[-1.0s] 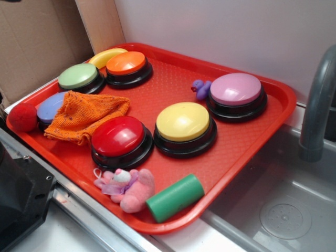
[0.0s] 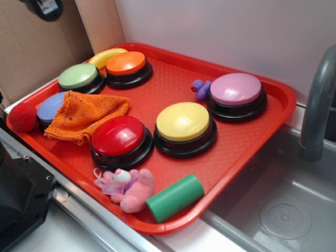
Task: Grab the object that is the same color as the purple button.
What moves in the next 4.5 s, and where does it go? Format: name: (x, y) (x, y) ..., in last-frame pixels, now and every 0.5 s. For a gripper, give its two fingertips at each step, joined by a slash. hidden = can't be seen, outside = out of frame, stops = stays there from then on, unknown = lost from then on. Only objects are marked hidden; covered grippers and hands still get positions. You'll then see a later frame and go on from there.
small purple rubber duck: (202, 89) (202, 89) (202, 89) (202, 89) (202, 89) (202, 89) (202, 89) (198, 85) (164, 63) (106, 27)
robot's right gripper: (38, 3)/(58, 16) (89, 13)/(100, 34) (142, 44)/(148, 62) (175, 65)/(178, 84) (190, 78)/(192, 96) (200, 85)/(200, 103) (206, 89)/(206, 101) (205, 89)/(205, 100) (168, 67)/(175, 75) (98, 31)/(116, 38)

